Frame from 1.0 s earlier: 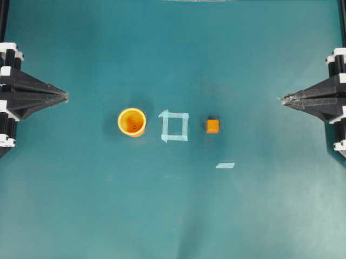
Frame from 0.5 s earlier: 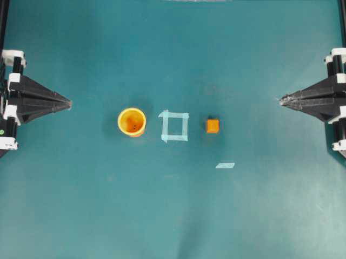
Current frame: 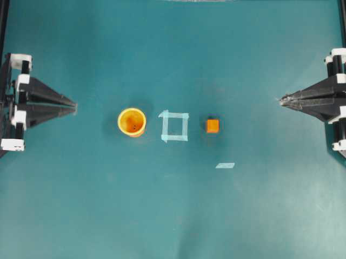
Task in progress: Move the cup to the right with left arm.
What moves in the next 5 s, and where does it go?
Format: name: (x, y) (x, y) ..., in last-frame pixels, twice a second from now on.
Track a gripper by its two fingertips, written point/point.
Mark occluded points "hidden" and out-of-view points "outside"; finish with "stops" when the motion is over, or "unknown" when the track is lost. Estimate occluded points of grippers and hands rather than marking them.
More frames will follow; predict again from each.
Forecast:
orange cup: (132, 122) (132, 122) (132, 122) (132, 122) (133, 122) (134, 125) (136, 127) (144, 126) (158, 125) (172, 123) (190, 115)
robot's left gripper: (75, 99)/(74, 112) (84, 96)/(82, 131) (100, 103)/(100, 135) (126, 108)/(126, 139) (138, 109)/(139, 140) (140, 114)/(140, 140) (144, 116)/(143, 142) (144, 115)/(143, 141) (157, 113)/(156, 140) (179, 111)/(178, 138) (196, 104)/(196, 131)

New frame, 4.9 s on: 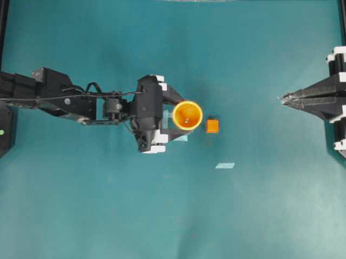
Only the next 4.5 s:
orange cup: (187, 115) (209, 111) (233, 112) (248, 116) (252, 117) (250, 118) (248, 119) (250, 118) stops
robot's left gripper: (193, 104)/(193, 132) (213, 103)/(214, 131) (233, 106)/(233, 133) (245, 108)/(245, 135) (248, 109)/(248, 136) (245, 110)/(245, 136) stops

